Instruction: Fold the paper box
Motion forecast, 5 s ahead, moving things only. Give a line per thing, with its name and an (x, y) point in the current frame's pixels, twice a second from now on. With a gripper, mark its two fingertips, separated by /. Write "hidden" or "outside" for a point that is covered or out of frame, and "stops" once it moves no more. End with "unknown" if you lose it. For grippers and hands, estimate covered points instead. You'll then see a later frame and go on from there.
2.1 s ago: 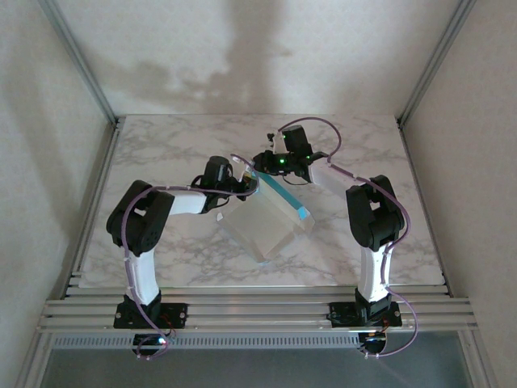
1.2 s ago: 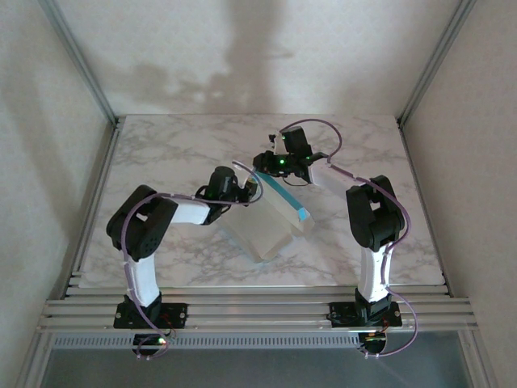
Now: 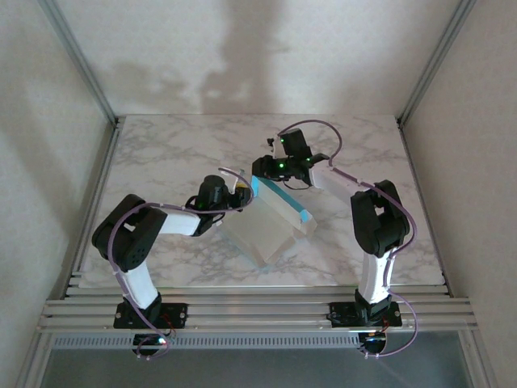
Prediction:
teal and white paper box: (267, 220) (265, 221) (264, 221) (264, 221) (266, 220) (267, 218) (267, 218) (267, 218) (268, 218) (266, 217) (254, 217)
robot's left gripper: (244, 186)/(249, 188) (246, 187)/(252, 189) (250, 187)/(254, 188) (249, 186)/(254, 188) (236, 190)/(246, 193) (224, 192)/(245, 196) (232, 196)/(252, 199) (236, 204)/(254, 202) (238, 207)/(257, 205) (235, 215)/(253, 208) (224, 229)/(240, 217)
robot's right gripper: (252, 172)/(258, 173) (249, 174)/(254, 175) (249, 174)/(254, 174) (249, 173)/(253, 174) (247, 165)/(254, 167) (251, 164)/(259, 165) (259, 188)/(271, 185) (263, 242)/(283, 237) (258, 244)/(282, 245) (256, 240)/(282, 243) (250, 227)/(275, 228)

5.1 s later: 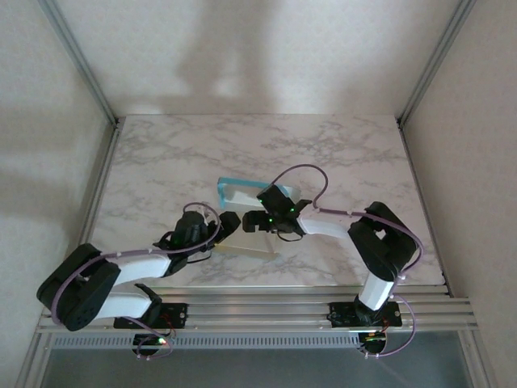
robot's left gripper: (223, 231)/(238, 218) (218, 217)/(233, 209) (230, 226)/(249, 224) (232, 231)/(250, 224) (233, 233)/(250, 223) (236, 234)/(252, 224) (239, 234)/(253, 222) stops
robot's right gripper: (248, 225)/(273, 225) (247, 222)/(270, 218) (266, 213)/(289, 214) (268, 207)/(290, 215) (269, 201)/(288, 212) (269, 199)/(287, 209) (273, 197)/(290, 208) (273, 195)/(288, 206) (268, 195)/(283, 203) (260, 196)/(274, 203) (259, 198)/(275, 202)

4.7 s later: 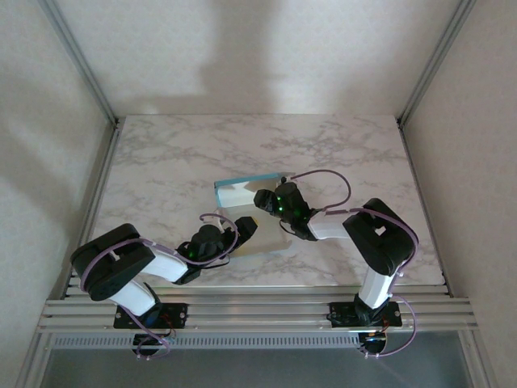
robot's right gripper: (258, 196)/(273, 202) (264, 200)/(280, 201) (271, 178)/(287, 181) (271, 173)/(283, 177) (273, 175)/(280, 177) (289, 169)/(300, 170) (289, 167)/(303, 166) (285, 171)/(299, 169) (284, 174)/(295, 171) (287, 175)/(292, 174) (288, 180)/(290, 179)

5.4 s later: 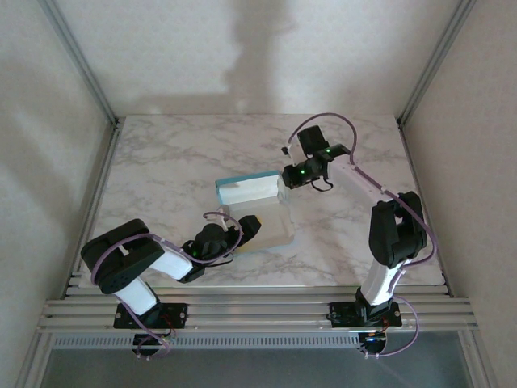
teal and white paper box: (254, 211) (254, 213) (254, 214) (252, 214) (244, 218) (237, 221) (235, 223) (232, 225) (225, 226) (219, 228) (217, 226)
robot's left gripper: (246, 230)/(260, 220) (246, 230)/(260, 220) (245, 230)/(260, 221) (244, 190)/(261, 186) (221, 170)/(241, 167) (227, 178)/(246, 177) (230, 179)/(249, 175) (228, 183)/(248, 177) (220, 175)/(241, 170) (220, 180)/(240, 175) (203, 172)/(222, 165)
robot's right gripper: (286, 181)/(287, 181) (282, 185)/(283, 185) (282, 189)/(284, 188) (280, 188)/(281, 188) (266, 183)/(267, 183) (259, 186)/(261, 185) (257, 185)/(258, 184) (254, 185)/(256, 184) (248, 187)/(249, 186) (247, 189)/(248, 188) (237, 182)/(239, 181)

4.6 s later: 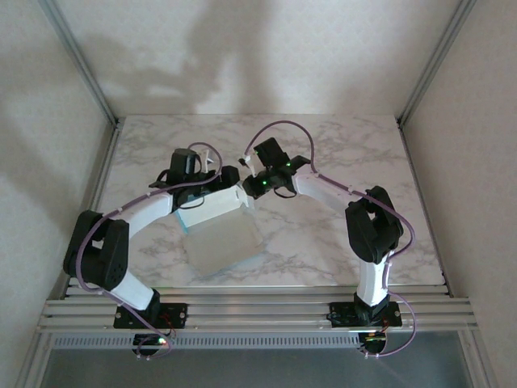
teal and white paper box: (218, 228) (217, 226) (217, 226) (217, 225) (219, 221) (229, 222) stops
robot's left gripper: (218, 181)/(238, 175) (201, 172)/(220, 167) (228, 236)/(248, 237) (224, 249)/(247, 250) (228, 248)/(250, 246) (237, 244)/(258, 241) (238, 229)/(258, 225) (225, 195)/(245, 191) (203, 190)/(221, 184) (211, 179)/(226, 175) (218, 176)/(231, 174)
robot's right gripper: (246, 189)/(248, 188) (236, 182)/(238, 181) (236, 183)/(238, 181) (236, 184)/(239, 181) (237, 184)/(238, 182) (244, 187)/(245, 186) stops

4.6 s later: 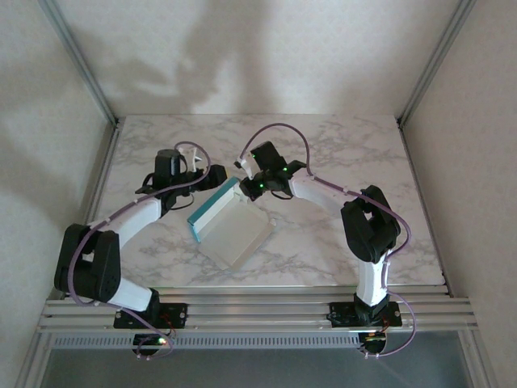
robot's left gripper: (211, 176)/(226, 172) (218, 176)/(232, 174) (222, 175)/(235, 173) (225, 178)/(238, 176) (224, 177)/(238, 175) (225, 176)/(239, 174) (224, 179)/(238, 178) stops
robot's right gripper: (243, 188)/(244, 187) (242, 188)/(243, 187) (242, 189)/(243, 188) (242, 189)/(243, 188) (241, 189)/(243, 188) (241, 189)/(243, 188) (239, 189)/(243, 186) (243, 185)/(249, 182) (254, 188)/(260, 187) (249, 194)/(255, 192) (242, 196)/(249, 194)

